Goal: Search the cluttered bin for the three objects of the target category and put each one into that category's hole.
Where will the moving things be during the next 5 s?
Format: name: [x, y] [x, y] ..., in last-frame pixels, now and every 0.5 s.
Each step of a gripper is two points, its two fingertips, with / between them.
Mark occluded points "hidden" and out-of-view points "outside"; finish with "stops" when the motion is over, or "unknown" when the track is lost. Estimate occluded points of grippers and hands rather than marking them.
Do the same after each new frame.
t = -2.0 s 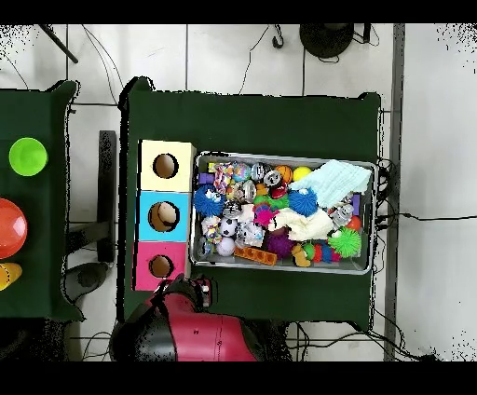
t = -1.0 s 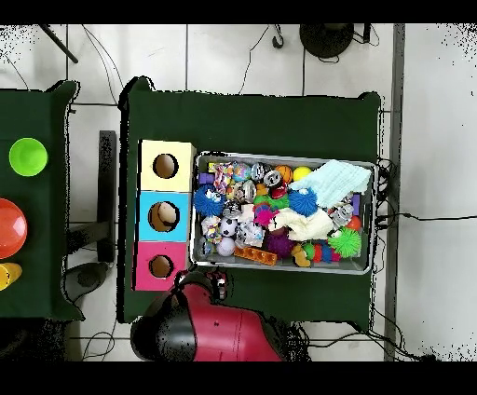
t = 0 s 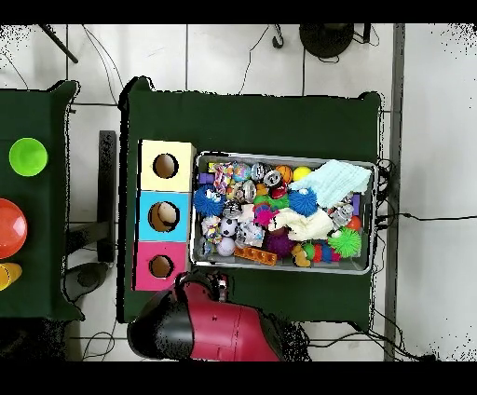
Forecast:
gripper: [205, 270]/[221, 271] [209, 254]/[225, 254] [215, 239]/[230, 239] [219, 240]/[234, 240] [225, 241]/[241, 242] [236, 237]/[251, 239] [266, 240]/[282, 243] [291, 247]/[307, 250] [292, 248]/[308, 249] [287, 246]/[302, 246] [280, 249]/[295, 248]

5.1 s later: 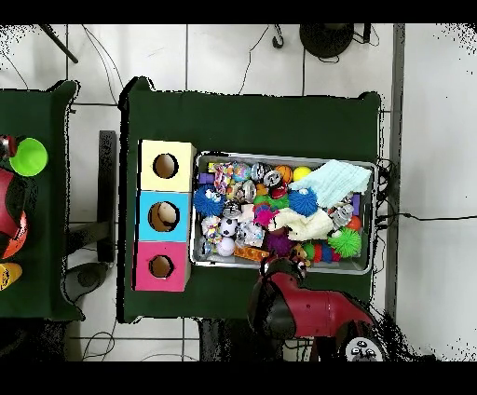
gripper: [280, 250]/[294, 249] [283, 255]/[297, 254] [287, 258]/[302, 256] [287, 261]/[301, 260] [288, 262]/[301, 260] [291, 262]/[305, 261] [295, 262]/[309, 261] [300, 262]/[313, 262] [302, 256]/[316, 255] [304, 253]/[317, 252] [313, 252]/[313, 252]

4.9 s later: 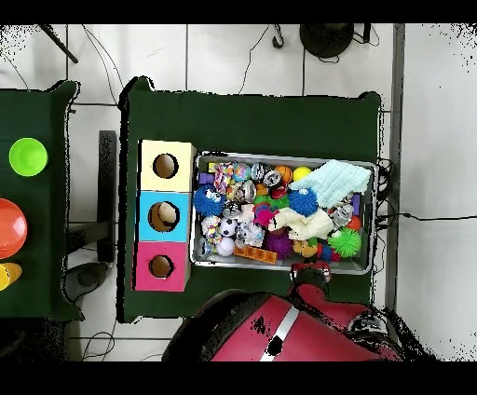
small yellow plush toy: [304, 248] [304, 247] [302, 247] [300, 247] [299, 247] [296, 246] [293, 242] stops
gripper: [306, 253]/[317, 252] [312, 251]/[312, 251] [307, 251]/[307, 251] [302, 251]/[307, 250] [297, 252]/[310, 250] [292, 252]/[305, 250] [287, 248]/[300, 245] [286, 240]/[299, 237] [286, 239]/[298, 236] [286, 242]/[298, 239] [293, 238]/[293, 237]

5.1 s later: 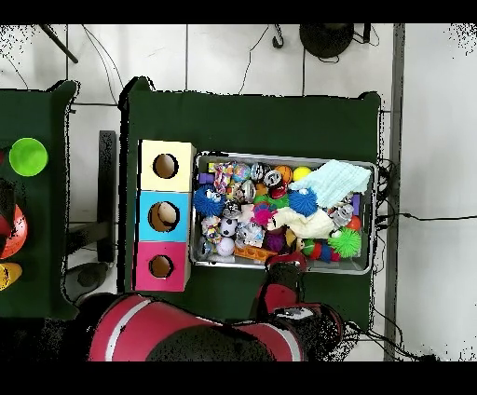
small yellow plush toy: [293, 239] [288, 236] [288, 245] [284, 259] [269, 263] [250, 267] [233, 273] [217, 280] [202, 286] [189, 293] [175, 303]
green plastic bowl: [28, 156] [28, 156] [27, 157] [21, 161] [16, 165] [16, 164] stops
gripper: [292, 238]/[293, 238] [290, 235]/[290, 235] [287, 237]/[287, 237] [290, 256]/[291, 256] [275, 260]/[276, 260] [255, 261]/[256, 261] [236, 268]/[236, 268] [222, 277]/[223, 277] [207, 284]/[207, 284] [194, 290]/[195, 290] [178, 299]/[179, 299]

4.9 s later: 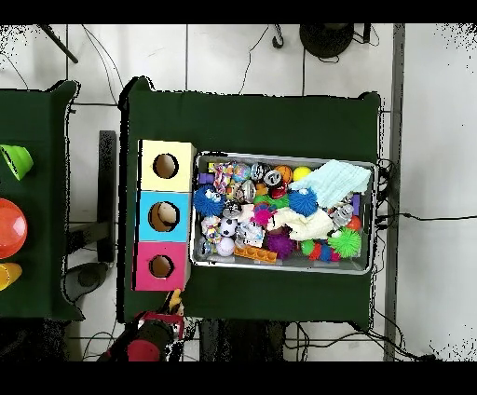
small yellow plush toy: [177, 301] [169, 310] [174, 313] [176, 306] [173, 295] [170, 284] [161, 271] [159, 262] [162, 261] [159, 261] [157, 261]
gripper: [178, 300]/[178, 300] [169, 308]/[170, 309] [174, 312]/[175, 312] [178, 306]/[178, 306] [175, 296]/[175, 296] [171, 285]/[172, 285] [162, 270]/[163, 270] [158, 259]/[159, 260] [165, 259]/[165, 259] [162, 258]/[163, 259] [157, 260]/[157, 261]

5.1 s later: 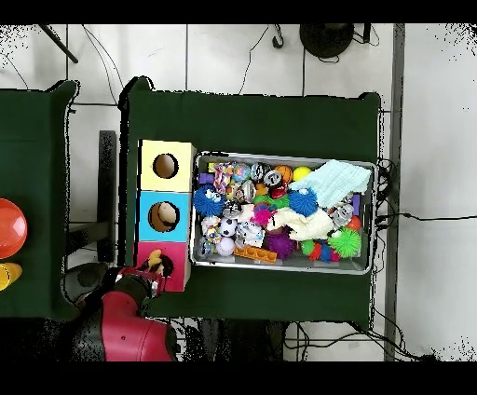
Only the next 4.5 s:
gripper: [157, 261]/[157, 261] [148, 259]/[163, 262] [140, 265]/[154, 267] [143, 263]/[158, 265] [160, 250]/[175, 253] [165, 243]/[180, 246] [160, 245]/[174, 247] [156, 256]/[171, 258] [165, 249]/[180, 252] [176, 245]/[191, 249]

